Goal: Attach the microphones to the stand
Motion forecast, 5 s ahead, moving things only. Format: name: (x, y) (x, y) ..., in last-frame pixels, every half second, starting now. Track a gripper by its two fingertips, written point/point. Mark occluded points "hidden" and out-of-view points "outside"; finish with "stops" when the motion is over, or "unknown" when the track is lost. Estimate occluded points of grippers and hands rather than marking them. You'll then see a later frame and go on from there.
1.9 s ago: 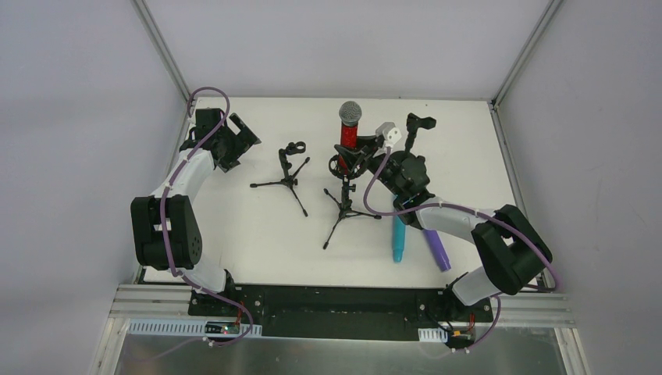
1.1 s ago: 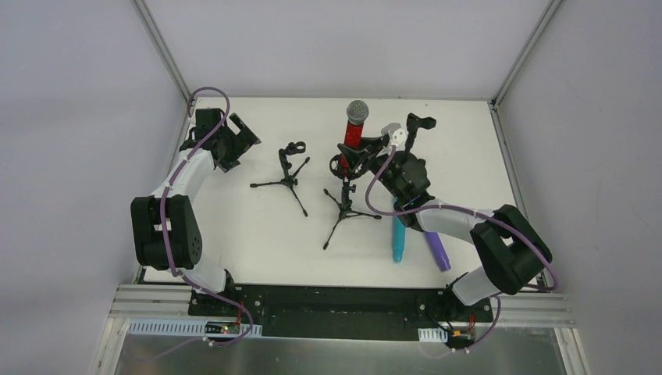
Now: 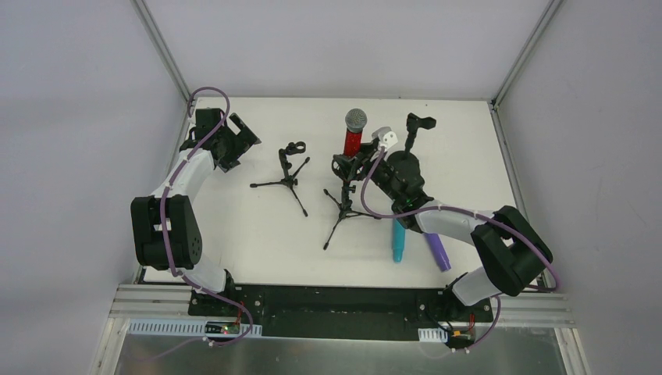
robot's left gripper: (240, 160)/(259, 140) (240, 160)/(259, 140) (232, 154)/(254, 135) (232, 139)/(261, 130) (221, 138)/(253, 131) (223, 143)/(254, 135) stops
robot's right gripper: (334, 155)/(350, 144) (330, 158)/(352, 142) (343, 157)/(366, 141) (357, 174)/(382, 165) (361, 186)/(387, 185) (364, 187)/(390, 190) (359, 176)/(385, 182) (349, 178)/(377, 187) (348, 180)/(378, 186) (345, 181)/(373, 186) (339, 188)/(365, 190)

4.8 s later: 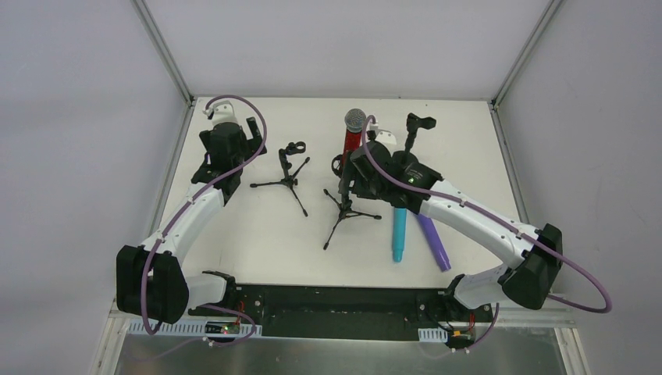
red microphone: (353, 143) (353, 143) (353, 143) (352, 142) (350, 138) (362, 121) (358, 96) (362, 78) (358, 66) stops
black tripod stand with ring mount: (346, 200) (346, 200) (346, 200) (346, 199) (345, 195) (355, 177) (353, 152) (354, 134) (351, 123) stops
robot's right gripper: (341, 184)/(368, 188) (339, 189)/(362, 191) (337, 182)/(356, 183) (342, 183)/(353, 183) (341, 178)/(353, 178) (351, 159)/(363, 160) (349, 133)/(360, 134) (351, 114)/(361, 116) (348, 102)/(358, 103) (346, 102)/(357, 103) (342, 93)/(371, 99)

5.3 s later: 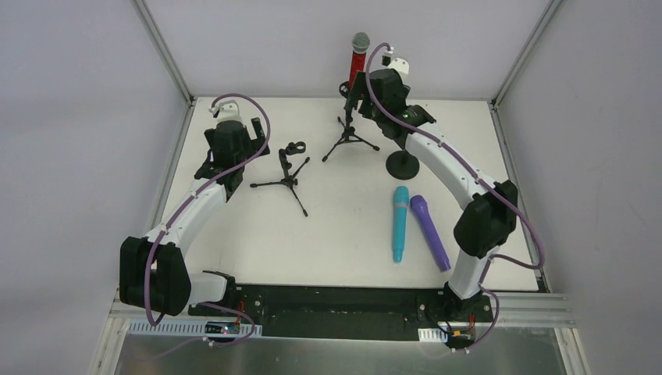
black round-base stand: (408, 149) (408, 149) (408, 149) (408, 149) (408, 149) (408, 149) (407, 149) (405, 149) (388, 150) (369, 161) (354, 178)
robot's right gripper: (352, 99)/(381, 107) (390, 122)/(417, 136) (418, 133)/(436, 155) (413, 123)/(423, 146) (419, 110)/(426, 133) (420, 112)/(423, 128) (420, 115)/(421, 124) (417, 115)/(418, 124) (398, 117)/(399, 126) (378, 122)/(380, 131) (352, 147)/(355, 155)

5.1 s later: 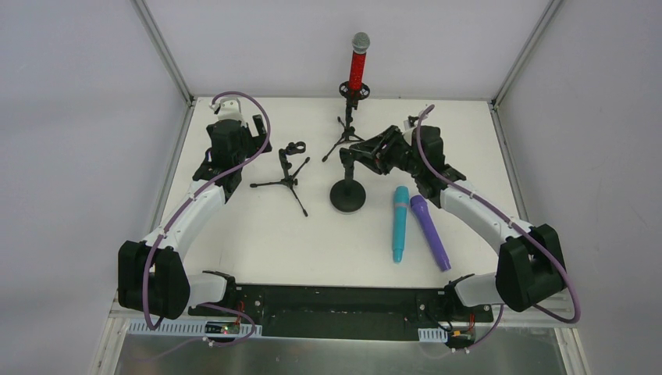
robot's right gripper: (351, 147)/(355, 155) (350, 152)/(353, 160) (350, 152)/(353, 160) (352, 152)/(353, 160) (351, 152)/(353, 160) (350, 151)/(356, 172) (363, 148)/(370, 169) (385, 159)/(398, 178) (402, 186)/(428, 201) (419, 197)/(446, 212) (421, 206)/(446, 219)

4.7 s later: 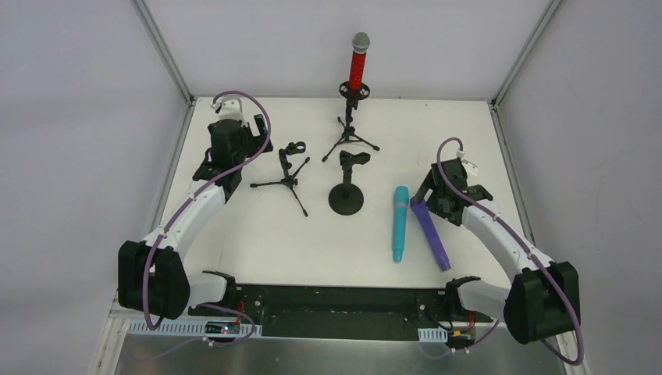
purple microphone: (430, 232) (430, 232) (426, 228) (422, 220) (422, 216) (420, 215) (418, 209) (417, 189) (414, 168) (403, 172) (397, 178)
teal microphone: (399, 224) (399, 224) (399, 224) (391, 221) (373, 214) (365, 211) stops
robot's right gripper: (421, 201)/(448, 215) (418, 207)/(441, 220) (416, 215)/(434, 225) (422, 208)/(430, 214) (415, 200)/(433, 213) (420, 205)/(427, 209) (416, 204)/(425, 208) (415, 173)/(425, 177) (412, 151)/(420, 153) (393, 164)/(400, 158) (388, 171)/(394, 164)

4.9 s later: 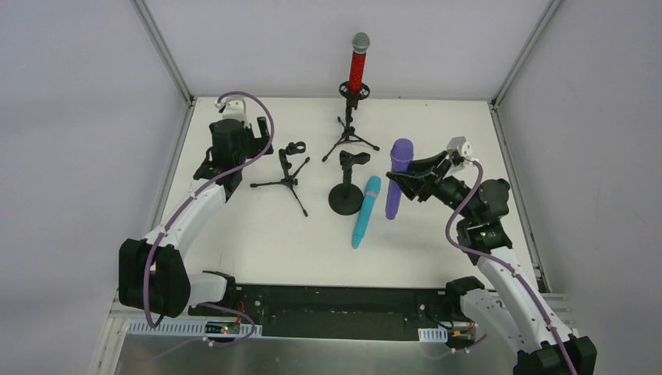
purple microphone: (397, 177) (397, 187) (398, 192) (399, 187) (398, 176) (396, 161) (389, 139) (369, 134) (368, 134) (371, 134) (390, 147)
robot's left gripper: (237, 139)/(268, 136) (225, 121)/(259, 122) (279, 100)/(304, 122) (333, 106)/(341, 137) (337, 152)/(343, 179) (338, 141)/(346, 171) (342, 143)/(349, 174) stops
robot's right gripper: (388, 171)/(394, 163) (388, 178)/(393, 172) (389, 183)/(395, 177) (390, 177)/(396, 172) (390, 166)/(396, 163) (389, 153)/(397, 149) (381, 129)/(389, 126) (361, 124)/(369, 119) (359, 126)/(367, 120) (361, 125)/(369, 120) (381, 137)/(390, 133)

